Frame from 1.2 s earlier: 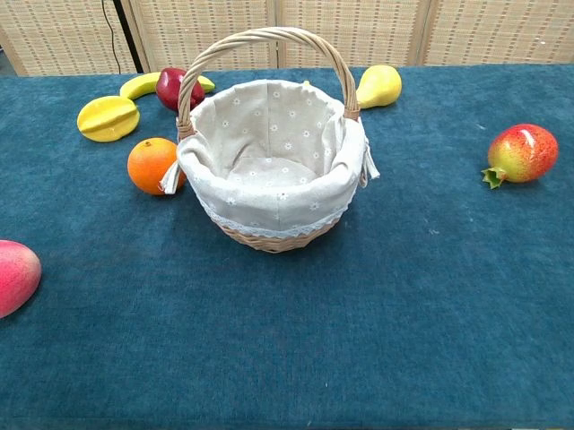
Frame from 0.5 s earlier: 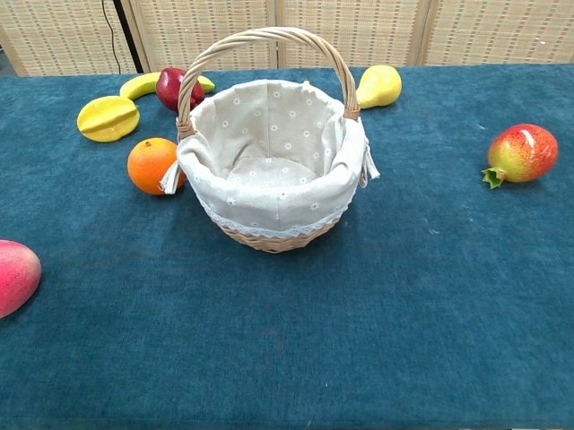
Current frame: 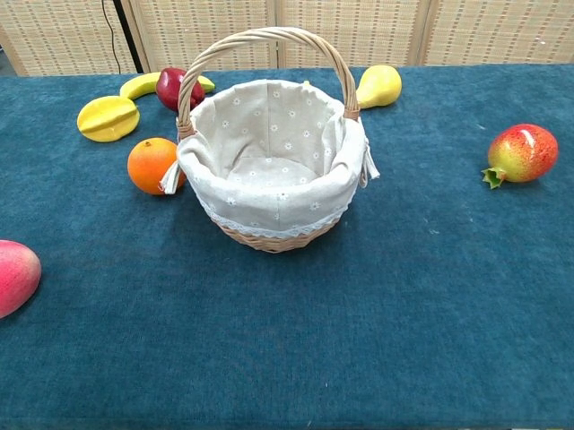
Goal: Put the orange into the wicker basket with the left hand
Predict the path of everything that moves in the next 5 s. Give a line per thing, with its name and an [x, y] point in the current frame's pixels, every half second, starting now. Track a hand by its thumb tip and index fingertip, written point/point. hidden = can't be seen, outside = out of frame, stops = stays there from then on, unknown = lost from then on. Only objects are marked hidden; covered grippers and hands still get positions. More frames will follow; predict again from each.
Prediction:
orange: [157, 166] [157, 166] [157, 166] [155, 168] [126, 162] [79, 133] [64, 84] [110, 75] [149, 77] [207, 119] [262, 166]
left robot hand: outside [39, 183]/[66, 67] [101, 191]/[122, 90] [156, 202]/[178, 123] [133, 188]/[146, 138] [91, 158]/[97, 104] [77, 116]/[85, 51] [122, 112]/[136, 39] [158, 115]/[176, 38] [182, 136]/[218, 32] [187, 151]/[244, 2]

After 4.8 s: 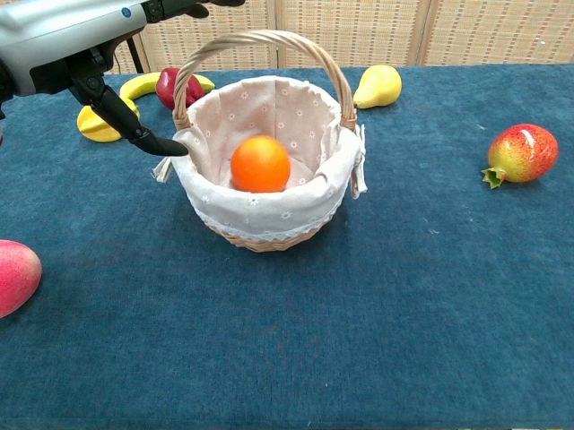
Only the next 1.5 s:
orange: [260, 166] [265, 167] [269, 168] [274, 168]

